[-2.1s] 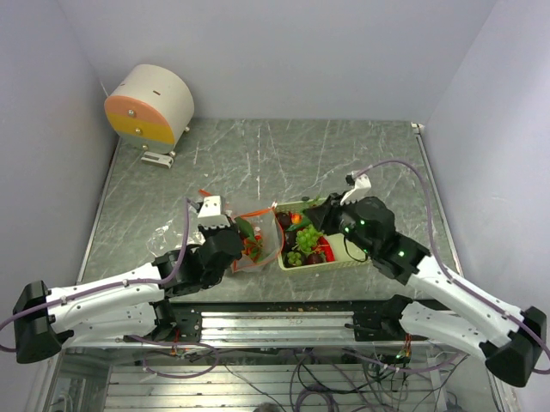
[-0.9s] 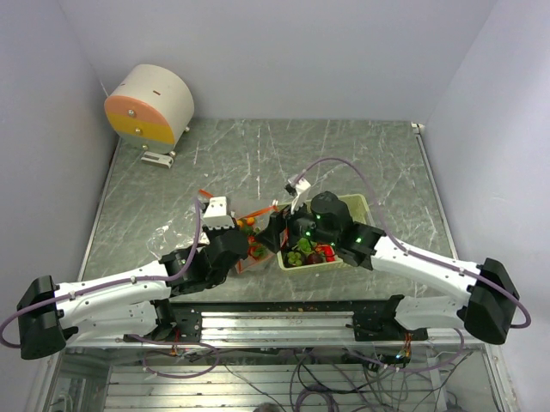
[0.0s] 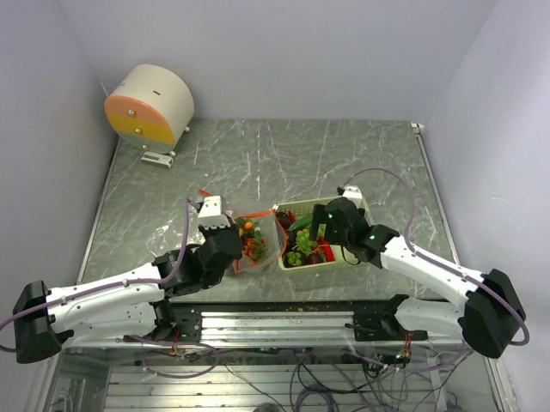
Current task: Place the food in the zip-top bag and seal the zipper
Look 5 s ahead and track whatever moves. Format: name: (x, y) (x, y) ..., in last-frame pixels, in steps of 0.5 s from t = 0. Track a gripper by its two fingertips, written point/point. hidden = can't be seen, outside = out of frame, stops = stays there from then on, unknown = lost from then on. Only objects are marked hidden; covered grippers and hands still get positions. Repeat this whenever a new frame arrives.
clear zip-top bag with orange zipper: (246, 240) (246, 240) (246, 240) (246, 240) (247, 240) (249, 240) (251, 240) (253, 240) (254, 240) stops
orange fruit sprig with leaves: (248, 229) (248, 229) (248, 229) (248, 229) (251, 230) (252, 232) (254, 233) (255, 234) stops
green grape bunch: (308, 239) (306, 239) (311, 232) (310, 215) (293, 228) (284, 234) (275, 240) (266, 247) (262, 250) (262, 250) (267, 249)
robot's left gripper: (237, 225)/(237, 225) (237, 225)/(237, 225) (236, 225)/(236, 225) (236, 226)/(236, 226) (241, 224)/(241, 224) (245, 224)/(245, 224) (249, 223)/(249, 223) (249, 223)/(249, 223) (249, 222)/(249, 222) (251, 222)/(251, 222) (234, 216)/(256, 216)
robot's right gripper: (310, 229)/(339, 231) (301, 233)/(321, 235) (316, 229)/(318, 229) (318, 208)/(319, 207) (299, 225)/(300, 224) (274, 225)/(274, 225) (255, 230)/(272, 221) (274, 214)/(292, 212) (277, 212)/(292, 214) (282, 219)/(283, 220) (269, 195)/(271, 195)

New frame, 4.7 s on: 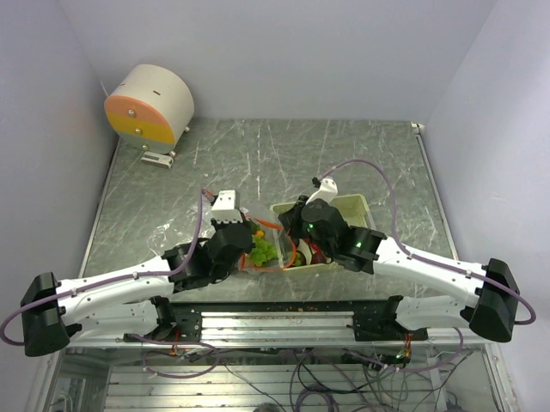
clear zip-top bag with orange zipper: (254, 240) (261, 243) (268, 245) (270, 254) (272, 263) (272, 269) (271, 270) (268, 270) stops
orange fruit sprig with leaves: (257, 235) (257, 241) (256, 248) (257, 260) (259, 271) (262, 277) (263, 278) (261, 278) stops
green grape bunch: (262, 250) (271, 248) (281, 246) (282, 252) (280, 259) (279, 262) (277, 261) (274, 260) stops
robot's left gripper: (250, 222)/(250, 222) (211, 212)/(238, 213) (222, 209)/(247, 226) (251, 224)/(267, 249) (258, 226)/(272, 251) (269, 235)/(279, 263) (276, 249)/(276, 249) (266, 243)/(266, 243) stops
robot's right gripper: (281, 216)/(283, 216) (253, 188)/(254, 187) (250, 205)/(250, 204) (250, 218)/(250, 217) (256, 229)/(256, 227) (258, 235)/(258, 234) (258, 236)/(258, 234) (273, 238)/(275, 201) (264, 241)/(262, 212) (257, 230)/(257, 221) (259, 228)/(259, 226)

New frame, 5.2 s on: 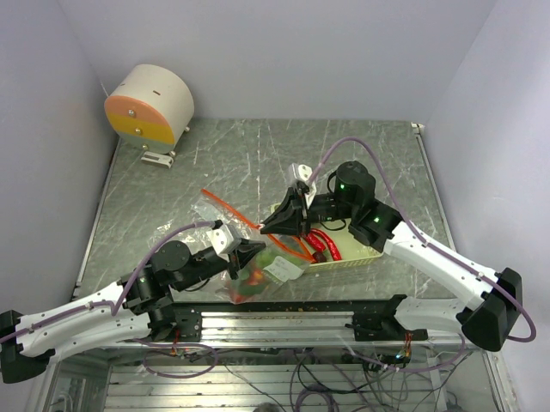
clear zip-top bag with orange zipper: (265, 270) (268, 270) (255, 269) (257, 269) (256, 269) (250, 266) (235, 258) (208, 244) (184, 236) (173, 229) (162, 222)
orange fruit sprig with leaves: (257, 277) (260, 278) (249, 276) (250, 277) (251, 278) (245, 275) (230, 268) (200, 258) (183, 248) hidden hidden
green grape bunch: (270, 259) (273, 261) (263, 259) (264, 259) (264, 261) (257, 258) (238, 248) (210, 235) (183, 226) hidden hidden
robot's left gripper: (265, 245)/(265, 245) (273, 245)/(273, 245) (263, 240)/(263, 240) (264, 241)/(264, 241) (265, 238)/(265, 238) (257, 236)/(257, 236) (217, 220)/(217, 220) (177, 208)/(177, 208) (172, 199)/(172, 199) (177, 183)/(177, 183) (161, 183)/(161, 183)
robot's right gripper: (261, 229)/(260, 227) (261, 237)/(261, 235) (265, 234)/(264, 232) (262, 232)/(262, 230) (265, 236)/(264, 234) (264, 236)/(263, 235) (265, 235)/(265, 234) (266, 232)/(266, 231) (263, 227)/(272, 201) (252, 202)/(269, 187) (235, 213)/(251, 202)

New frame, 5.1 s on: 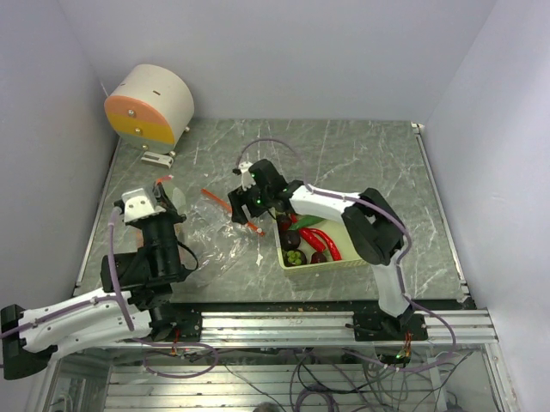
clear zip-top bag with orange zipper: (159, 220) (167, 218) (161, 222) (172, 223) (173, 222) (162, 226) (166, 225) (173, 228) (194, 229) (216, 233) (230, 239)
clear zip-top bag with orange zipper: (204, 233) (204, 235) (209, 234) (216, 231) (217, 231) (217, 231) (223, 225) (245, 205) (261, 184) (272, 188) (278, 195)
orange fruit sprig with leaves: hidden hidden hidden (179, 233) (178, 232) (167, 236) (171, 235) (178, 239) (199, 238) (213, 230) hidden
green grape bunch: hidden hidden hidden (173, 205) (170, 203) (161, 207) (164, 207) (173, 212) (196, 222) (216, 235) (228, 243)
robot's left gripper: (159, 180)/(159, 180) (155, 182)/(155, 182) (157, 182)/(157, 182) (162, 185)/(162, 185) (153, 182)/(153, 182) (148, 185)/(148, 185) (145, 186)/(145, 186) (151, 188)/(151, 188) (168, 202)/(186, 199) (200, 177)/(231, 189) (239, 189)/(262, 198)
robot's right gripper: (233, 220)/(249, 209) (232, 222)/(235, 220) (252, 209)/(253, 209) (236, 192)/(259, 180) (229, 214)/(251, 202) (231, 221)/(248, 211) (242, 216)/(243, 216) (262, 179)/(263, 179) (274, 181)/(275, 181) (274, 189)/(275, 188) (271, 197)/(271, 196)

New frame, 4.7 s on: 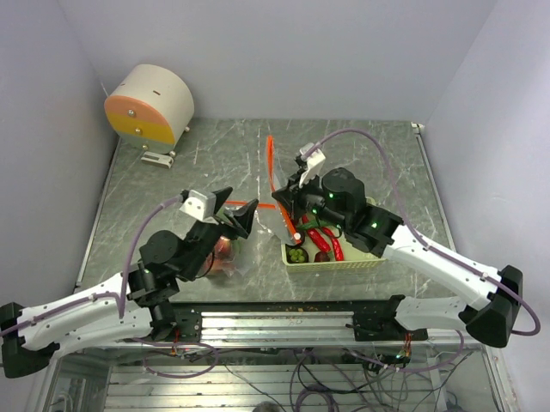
clear zip-top bag with orange zipper: (281, 191) (274, 199) (268, 207) (265, 214) (263, 221) (269, 216) (272, 213) (270, 211) (266, 209) (259, 195) (244, 179)
robot's left gripper: (233, 188)/(257, 199) (241, 187)/(267, 195) (248, 183)/(255, 183) (249, 188)/(249, 188) (251, 193)/(251, 193) (246, 193)/(246, 193) (256, 196)/(271, 203) (258, 207)/(271, 215) (262, 211)/(271, 215) (246, 197)/(246, 197) (202, 180)/(202, 180)
robot's right gripper: (273, 193)/(274, 193) (268, 202)/(269, 201) (265, 209)/(266, 208) (261, 215)/(278, 198) (252, 209)/(271, 196) (270, 196)/(271, 196) (268, 194)/(269, 193) (266, 191)/(267, 191) (263, 194)/(264, 193) (281, 190)/(282, 190) (284, 186)/(285, 186)

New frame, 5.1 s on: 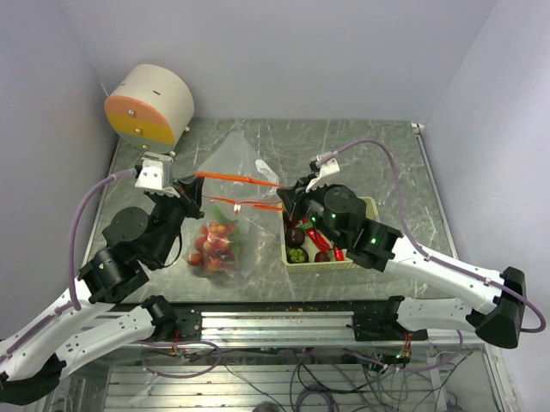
clear zip-top bag with orange zipper: (239, 175) (261, 196) (262, 206) (262, 204) (262, 204) (262, 204) (262, 204) (264, 207) (265, 210) (260, 209) (258, 207)
dark mangosteen with green cap: (297, 256) (297, 256) (297, 256) (297, 256) (297, 256) (300, 254) (306, 251) (291, 224) (275, 201) hidden hidden
robot's left gripper: (201, 173)/(201, 173) (240, 206)/(240, 206) (244, 203)/(244, 203) (242, 199)/(242, 199) (242, 199)/(242, 199) (242, 199)/(242, 199) (242, 199)/(242, 199) (247, 202)/(247, 202) (250, 203)/(250, 203) (252, 199)/(252, 199) (247, 199)/(247, 199)
robot's right gripper: (279, 189)/(280, 188) (285, 205)/(295, 202) (295, 212)/(322, 202) (295, 235)/(319, 229) (290, 253)/(307, 248) (296, 244)/(299, 244) (309, 234)/(311, 234) (294, 205)/(295, 204) (271, 187)/(272, 186) (268, 185)/(291, 179) (299, 195)/(323, 192)

